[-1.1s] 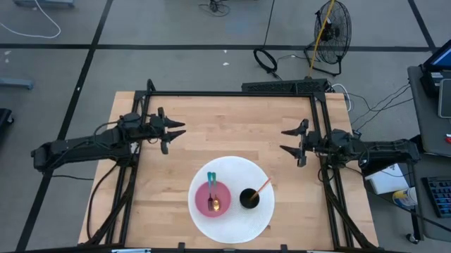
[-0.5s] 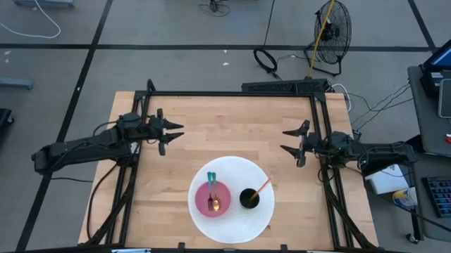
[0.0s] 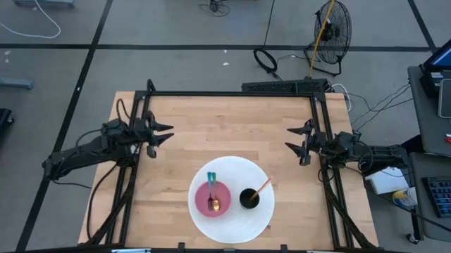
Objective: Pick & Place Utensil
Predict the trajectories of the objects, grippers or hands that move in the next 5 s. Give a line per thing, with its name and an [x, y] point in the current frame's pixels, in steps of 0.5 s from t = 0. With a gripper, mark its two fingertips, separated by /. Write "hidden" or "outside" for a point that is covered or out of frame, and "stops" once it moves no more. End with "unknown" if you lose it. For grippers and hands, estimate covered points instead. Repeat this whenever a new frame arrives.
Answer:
robot's left gripper: [174, 127]/[174, 133] [174, 129]/[175, 135] [174, 134]/[175, 140] stops
robot's right gripper: [284, 144]/[286, 132] [285, 147]/[285, 135] [285, 153]/[285, 140] [284, 158]/[283, 145] stops

